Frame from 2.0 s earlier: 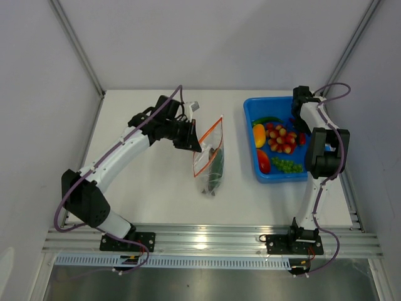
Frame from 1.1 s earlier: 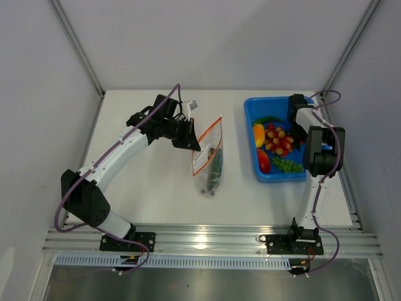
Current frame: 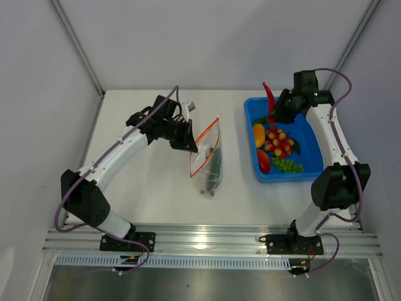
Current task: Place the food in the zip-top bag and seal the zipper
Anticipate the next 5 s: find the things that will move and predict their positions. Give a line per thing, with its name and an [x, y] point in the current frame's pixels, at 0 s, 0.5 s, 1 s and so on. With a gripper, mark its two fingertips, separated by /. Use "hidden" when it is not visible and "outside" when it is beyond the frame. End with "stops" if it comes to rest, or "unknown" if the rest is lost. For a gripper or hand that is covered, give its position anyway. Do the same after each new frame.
red chili pepper: [270, 103] [228, 108] [223, 116] [219, 136] [210, 156] [201, 172] [201, 172] [201, 172] [198, 172] [195, 173] [195, 174]
robot's left gripper: [197, 151]/[197, 151] [191, 146]/[191, 146] [195, 144]/[195, 144] [202, 143]/[202, 143] [202, 146]/[202, 146] [203, 147]/[203, 147] [204, 148]/[204, 148] [204, 150]/[204, 150] [198, 149]/[198, 149] [190, 147]/[190, 147] [193, 151]/[193, 151]
robot's right gripper: [268, 117]/[273, 120] [226, 118]/[228, 124] [220, 127]/[221, 135] [213, 142]/[213, 150] [210, 151]/[211, 159] [204, 133]/[208, 159] [225, 105]/[234, 128] [263, 105]/[279, 121] [272, 125]/[281, 130] [255, 145]/[272, 150] [259, 137]/[275, 143]

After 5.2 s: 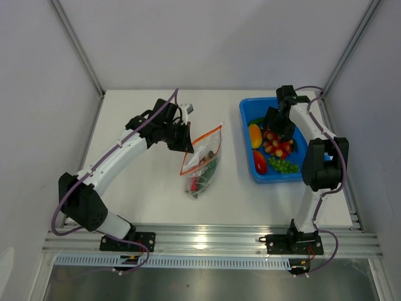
green chili pepper: [263, 121] [263, 121] [264, 120] [263, 120] [263, 120] [262, 118] [262, 118] [262, 110] [248, 108] [233, 110] [226, 116]
robot's left gripper: [193, 151]/[193, 151] [195, 154]/[195, 154] [197, 155]/[197, 155] [197, 156]/[197, 156] [197, 156]/[197, 156] [197, 156]/[197, 156] [197, 156]/[197, 156] [197, 158]/[197, 158] [198, 159]/[198, 159] [197, 157]/[197, 157] [199, 148]/[199, 148]
robot's right gripper: [263, 135]/[279, 142] [263, 114]/[277, 120] [270, 117]/[286, 118] [268, 119]/[283, 117] [268, 122]/[280, 119] [269, 123]/[275, 122] [271, 125]/[275, 124] [274, 122]/[276, 121] [271, 116]/[272, 116] [245, 126]/[247, 125] [226, 139]/[227, 140]

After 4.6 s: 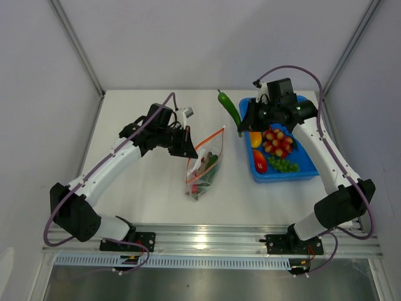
clear zip-top bag with orange zipper: [206, 163] [204, 157] [206, 154] [211, 156] [216, 157] [217, 157] [217, 157] [217, 157] [216, 159] [212, 161] [210, 163]
red chili pepper: [196, 178] [194, 172] [195, 171] [200, 173] [204, 176] [206, 176] [206, 176] [206, 176] [205, 177] [203, 180] [202, 181]
green chili pepper: [231, 111] [225, 117] [226, 128] [228, 138] [229, 149] [229, 145] [225, 133] [220, 163] [219, 165] [216, 168] [215, 170]
robot's left gripper: [197, 156]/[197, 156] [198, 144]/[198, 144] [186, 122]/[186, 122] [205, 146]/[205, 146] [215, 146]/[215, 146] [218, 147]/[218, 147] [219, 147]/[219, 147] [219, 147]/[219, 147] [216, 153]/[216, 153] [206, 155]/[206, 155] [200, 153]/[200, 153]
robot's right gripper: [239, 130]/[240, 130] [227, 139]/[227, 140] [229, 154]/[229, 156] [230, 165]/[230, 166] [237, 171]/[237, 173] [232, 158]/[233, 160] [225, 145]/[225, 147] [221, 137]/[227, 152] [248, 112]/[261, 129] [260, 130]/[277, 143] [265, 143]/[281, 149]

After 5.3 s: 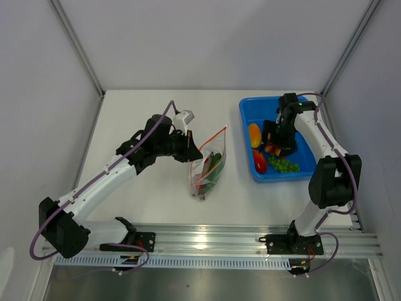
clear zip-top bag with orange zipper: [209, 164] [211, 164] [212, 164] [212, 165] [213, 165] [214, 165] [215, 167] [217, 168] [219, 167] stops
green chili pepper: [214, 172] [214, 173] [215, 173] [216, 173] [217, 172] [217, 172] [218, 172] [220, 174] stops
red-orange mango: [259, 162] [259, 161] [259, 161] [261, 154] [259, 134] [240, 123] [225, 130] [226, 143] [222, 162] [215, 179] [212, 183]
robot's left gripper: [202, 156]/[202, 156] [203, 159]/[203, 159] [204, 159]/[204, 159] [204, 160]/[204, 160] [205, 160]/[205, 160] [209, 158]/[209, 158] [212, 158]/[212, 158] [215, 153]/[215, 153] stops
robot's right gripper: [260, 152]/[278, 157] [253, 159]/[270, 162] [253, 159]/[265, 161] [256, 156]/[268, 158] [257, 128]/[270, 131] [221, 114]/[232, 114] [217, 128]/[228, 127] [221, 141]/[231, 140] [217, 144]/[233, 144] [230, 127]/[247, 129] [251, 124]/[264, 130]

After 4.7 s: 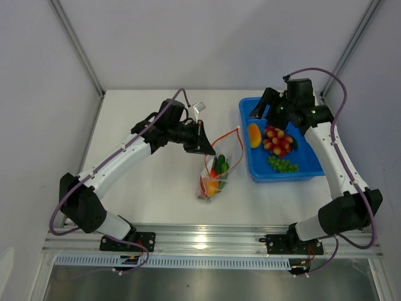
yellow mango: [254, 136] [254, 136] [254, 136] [256, 134] [259, 128] [244, 129] [229, 143] [233, 152] [230, 149] [223, 166] [219, 175]
robot's right gripper: [249, 115]/[265, 122] [253, 130]/[265, 135] [254, 131]/[266, 136] [250, 134]/[261, 138] [252, 132]/[264, 135] [242, 126]/[255, 128] [225, 143]/[234, 149] [229, 149]/[237, 161] [226, 147]/[235, 157] [220, 135]/[236, 148] [227, 144]/[236, 147]

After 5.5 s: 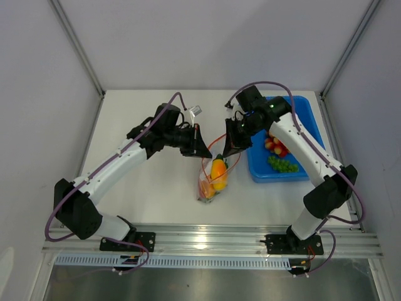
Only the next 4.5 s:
red chili pepper: [202, 187] [202, 187] [208, 186] stops
red-orange mango: [209, 186] [210, 187] [217, 184] [219, 184] [219, 184] stops
yellow mango: [219, 175] [220, 175] [224, 164] [221, 162] stops
green grape bunch: [283, 165] hidden hidden [283, 165] [283, 165] [283, 165] [283, 174] [279, 167] [276, 156] [265, 143]
blue plastic bin: [284, 139] [284, 139] [284, 139] [284, 139] [284, 139] [284, 139] [284, 149] stops
robot's right gripper: [224, 156]/[224, 156] [220, 180]/[220, 180] [218, 163]/[218, 163] [232, 136]/[235, 136] [268, 115]/[288, 124] [284, 158]/[305, 167] [276, 177]/[296, 187] [270, 168]/[284, 174] [274, 163]/[284, 167] [265, 140]/[272, 143]

